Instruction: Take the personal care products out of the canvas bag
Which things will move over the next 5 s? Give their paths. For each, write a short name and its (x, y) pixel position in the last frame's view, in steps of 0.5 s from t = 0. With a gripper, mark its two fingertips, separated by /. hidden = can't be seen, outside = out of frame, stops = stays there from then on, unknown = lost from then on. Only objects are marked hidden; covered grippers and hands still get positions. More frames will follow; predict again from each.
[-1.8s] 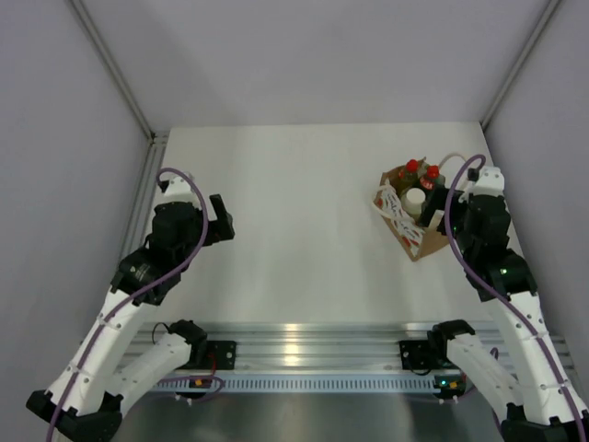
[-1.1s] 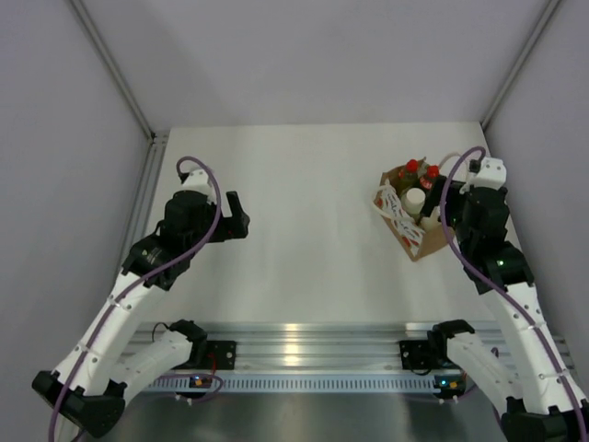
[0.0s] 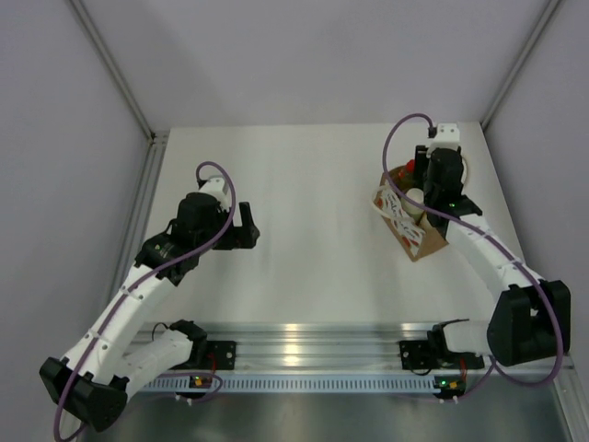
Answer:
green Fairy dish soap bottle: (426, 191) (426, 191) (426, 191) (426, 191) (427, 187) (430, 181) (436, 172) (433, 161) (410, 154) (366, 157) (327, 168)
right gripper: (417, 180)/(447, 181) (420, 179)/(443, 180) (421, 177)/(440, 179) (421, 176)/(438, 178) (424, 172)/(440, 174) (431, 164)/(446, 166) (439, 151)/(455, 153) (439, 137)/(454, 141) (416, 124)/(431, 131) (365, 127)/(380, 133) (322, 142)/(335, 147)

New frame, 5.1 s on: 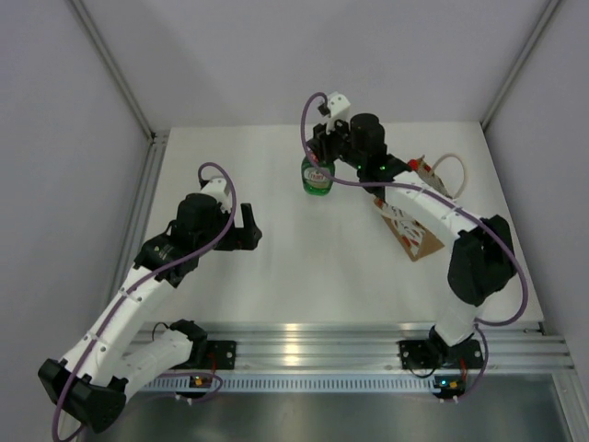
green Fairy dish soap bottle: (318, 172) (310, 190) (301, 193) stops
yellow bottle with red cap: (406, 183) (406, 183) (406, 183) (406, 183) (406, 183) (406, 183) (406, 183) (406, 183) (407, 182) (411, 175) (409, 162)
right gripper: (311, 146)/(324, 152) (300, 170)/(315, 168) (289, 169)/(311, 166) (374, 153)/(414, 157) (400, 171)/(432, 173) (402, 175)/(426, 177) (402, 176)/(422, 178) (404, 175)/(419, 177) (406, 171)/(421, 173) (413, 157)/(427, 159) (413, 135)/(428, 139)

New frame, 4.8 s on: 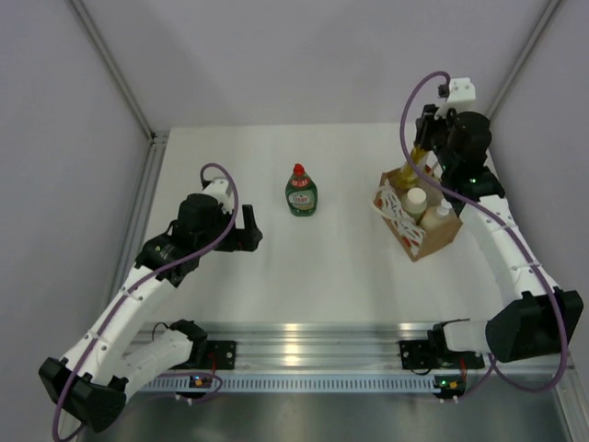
yellow bottle with red cap: (413, 165) (401, 157) (367, 166) (342, 184) (334, 194) stops
right gripper: (419, 140)/(433, 143) (402, 124)/(416, 130) (364, 135)/(378, 140) (337, 159)/(351, 162) (324, 171)/(344, 171) (336, 164)/(370, 164) (373, 173)/(414, 174) (396, 194)/(433, 195) (398, 200)/(433, 200) stops

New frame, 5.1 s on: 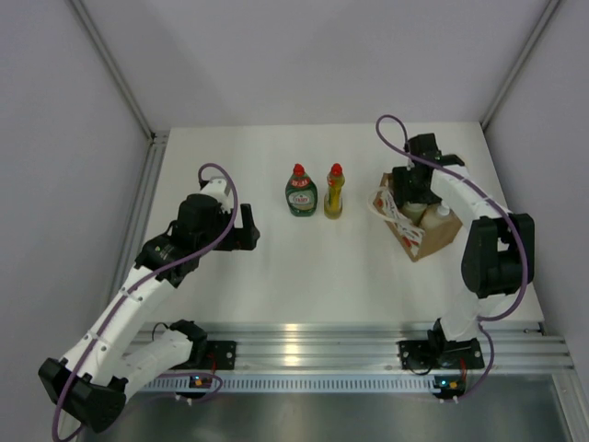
pale green bottle with white cap: (411, 207) (414, 202) (419, 193) (423, 177) (415, 154) (330, 185) (276, 209) (262, 213) stops
left gripper: (246, 203)/(198, 202) (246, 203)/(198, 202) (245, 203)/(197, 202) (241, 203)/(194, 202) (227, 201)/(180, 203) (202, 199)/(156, 210) (177, 205)/(133, 223) (170, 207)/(127, 227) (176, 204)/(132, 222) (197, 201)/(150, 212) (233, 200)/(185, 202)
right gripper: (399, 202)/(429, 200) (402, 195)/(433, 193) (408, 183)/(439, 182) (414, 167)/(446, 166) (408, 145)/(442, 143) (321, 182)/(350, 174) (265, 207)/(289, 197) (250, 213)/(274, 203) (240, 204)/(278, 203) (355, 180)/(397, 180) (423, 202)/(461, 206)

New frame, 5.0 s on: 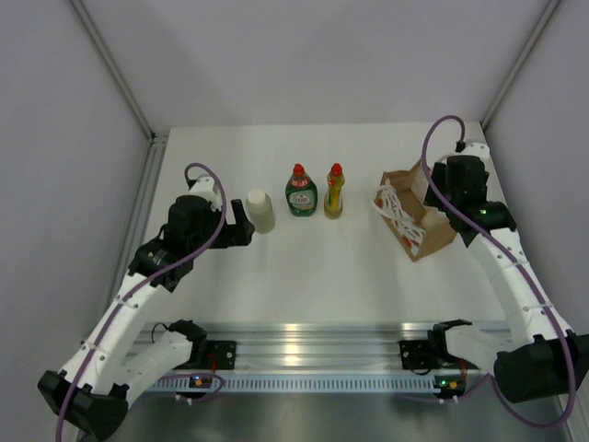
cream pump soap bottle: (433, 220) (433, 220) (433, 220) (433, 220) (433, 221) (433, 224) (432, 221) (430, 210) (425, 196) (405, 185) (368, 188)
right gripper: (428, 204)/(466, 208) (430, 208)/(463, 212) (430, 212)/(458, 216) (429, 215)/(450, 218) (430, 215)/(447, 219) (429, 216)/(445, 220) (429, 212)/(444, 216) (431, 194)/(447, 198) (427, 177)/(444, 181) (404, 165)/(420, 169) (363, 170)/(379, 174)

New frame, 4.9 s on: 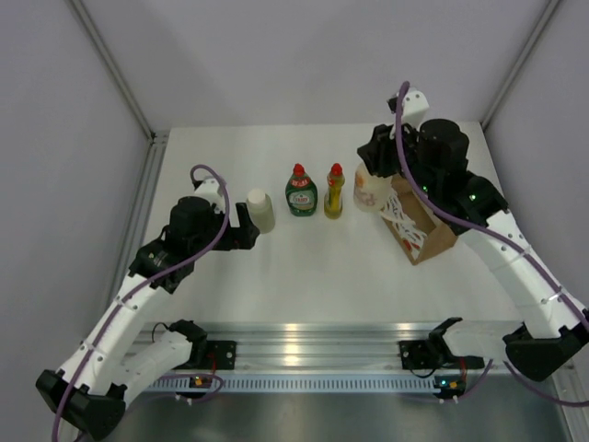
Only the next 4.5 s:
cream pump soap bottle: (373, 184) (337, 219) (329, 235) stops
left gripper: (240, 203)/(192, 202) (239, 203)/(191, 202) (238, 202)/(191, 202) (238, 202)/(190, 202) (238, 202)/(190, 202) (237, 201)/(189, 202) (215, 197)/(168, 202) (191, 202)/(144, 214) (184, 212)/(137, 223) (184, 215)/(136, 225)
right gripper: (367, 165)/(384, 169) (331, 204)/(345, 208) (321, 219)/(336, 222) (315, 223)/(334, 224) (309, 225)/(339, 225) (317, 226)/(355, 224) (353, 221)/(395, 222) (408, 236)/(450, 245) (431, 249)/(472, 261) (434, 251)/(476, 263)

